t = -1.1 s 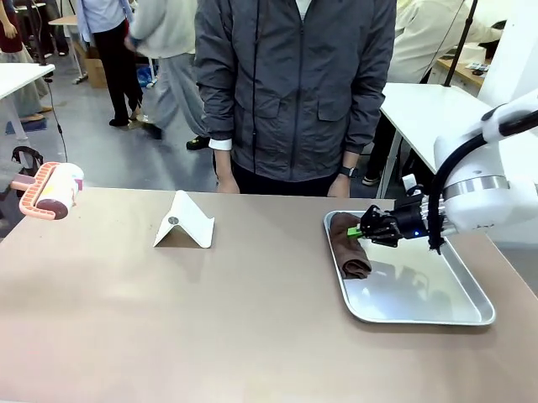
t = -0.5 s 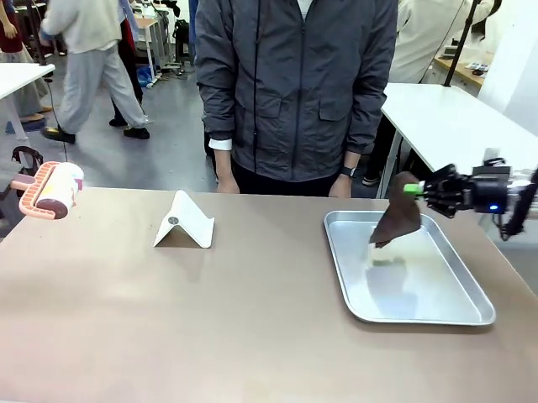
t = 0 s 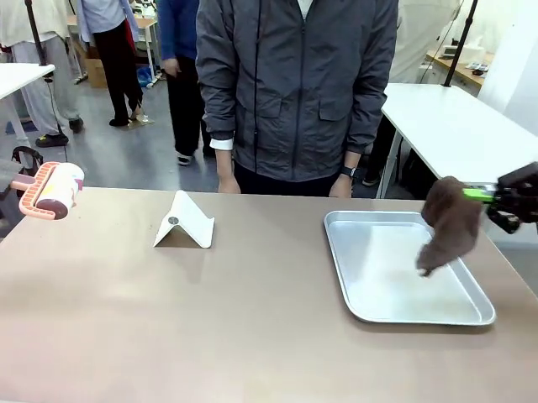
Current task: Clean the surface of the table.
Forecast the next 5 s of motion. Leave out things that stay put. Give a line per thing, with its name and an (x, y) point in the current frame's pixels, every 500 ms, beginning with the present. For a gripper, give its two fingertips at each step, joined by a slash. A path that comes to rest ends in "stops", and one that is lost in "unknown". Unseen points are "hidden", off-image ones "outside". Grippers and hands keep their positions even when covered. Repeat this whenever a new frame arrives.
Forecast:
brown cloth: (450, 224) (473, 225) (474, 227) (474, 227) (474, 227) (462, 228) (398, 234) (324, 235) (292, 220) (292, 224) (287, 234)
pink lint roller with black handle: (40, 187) (40, 187) (40, 187) (40, 187) (40, 187) (47, 185) (90, 170) (165, 147) (194, 156) (194, 172) (192, 188)
small orange paper scrap: (74, 202) (85, 231) (129, 277) stops
robot's left gripper: outside outside outside outside outside outside (42, 149)/(40, 155) (145, 125)/(141, 130) (176, 150)/(172, 153) (174, 154)/(169, 158) (166, 175)/(161, 177)
robot's right gripper: (463, 197)/(464, 195) (493, 195)/(494, 193) (492, 196)/(494, 194) (493, 196)/(494, 194) (493, 196)/(494, 194) (490, 196)/(491, 194) (398, 209)/(398, 207) (319, 207)/(319, 205) (294, 202)/(294, 200) (294, 200)/(294, 199) (282, 215)/(281, 214)

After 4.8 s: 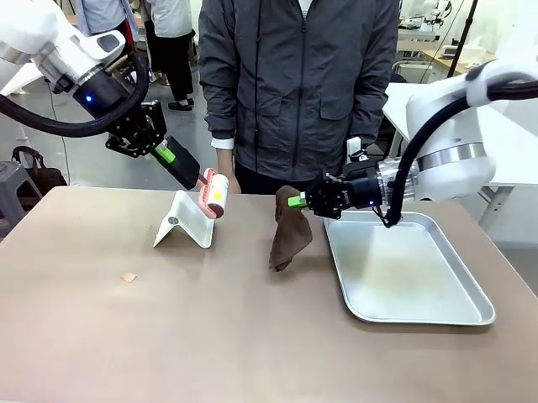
brown cloth: (291, 228) (282, 242) (281, 245) (281, 245) (280, 246) (280, 249) (285, 249) stops
pink lint roller with black handle: (195, 177) (189, 204) (189, 205) (190, 207) (191, 210) stops
robot's left gripper: (172, 164)/(167, 168) (167, 189)/(162, 191) (174, 186)/(169, 188) (176, 191)/(171, 193) (182, 189)/(165, 197) (185, 185)/(160, 196) (185, 174)/(151, 190) (162, 164)/(127, 182) (102, 159)/(78, 188) (79, 205)/(68, 230) (80, 197)/(71, 224)
robot's right gripper: (287, 208)/(287, 207) (280, 221)/(279, 220) (281, 222)/(280, 220) (281, 221)/(281, 220) (284, 226)/(279, 218) (288, 230)/(279, 214) (302, 235)/(286, 212) (329, 227)/(303, 210) (362, 221)/(345, 193) (408, 189)/(418, 149) (410, 187)/(423, 147)

